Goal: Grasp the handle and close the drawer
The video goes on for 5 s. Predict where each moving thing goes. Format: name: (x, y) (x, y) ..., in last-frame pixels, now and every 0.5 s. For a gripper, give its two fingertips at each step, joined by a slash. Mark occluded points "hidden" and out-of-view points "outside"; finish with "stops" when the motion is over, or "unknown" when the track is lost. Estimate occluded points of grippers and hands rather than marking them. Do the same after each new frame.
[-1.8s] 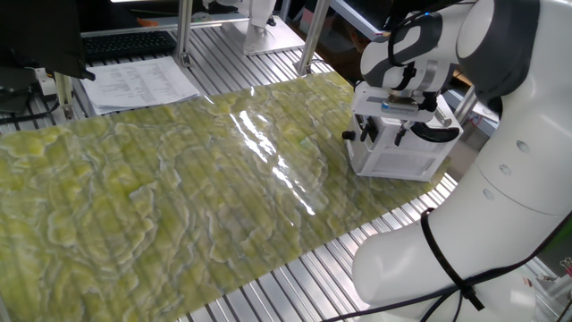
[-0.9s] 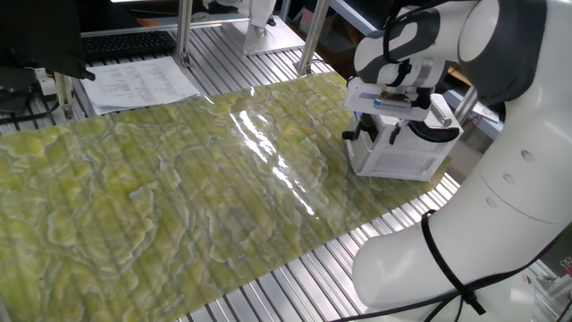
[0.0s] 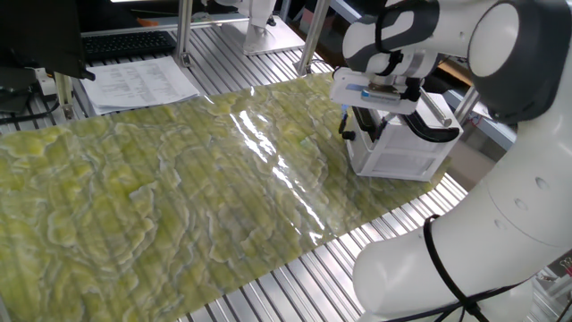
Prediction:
gripper: (375, 138)/(343, 133) (356, 134)/(326, 130) (349, 127)/(319, 123) (348, 126)/(318, 122) (349, 125)/(318, 123) (349, 124)/(319, 123) (348, 122)/(320, 125) (343, 121)/(316, 125) (329, 123)/(299, 126) (315, 125)/(284, 128) (325, 123)/(294, 126)

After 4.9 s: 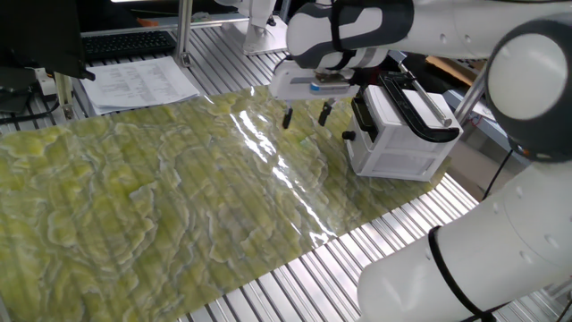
gripper: (317, 125)/(286, 127) (334, 121)/(304, 124) (342, 119)/(313, 122) (342, 119)/(313, 122) (342, 119)/(313, 122) (341, 118)/(341, 118) (330, 122)/(330, 122) (321, 128)/(321, 128) (323, 128)/(323, 128) (321, 128)/(321, 128) (305, 132)/(305, 132)

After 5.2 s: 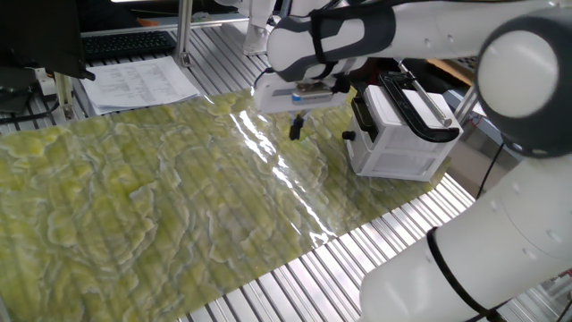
gripper: (297, 137)/(297, 137) (281, 145)/(281, 145) (265, 151)/(265, 151) (244, 148)/(244, 148) (246, 141)/(246, 141) (250, 138)/(250, 138) (254, 136)/(254, 136) (254, 135)/(254, 135) (249, 115)/(249, 115) (244, 112)/(244, 112) (245, 111)/(245, 111)

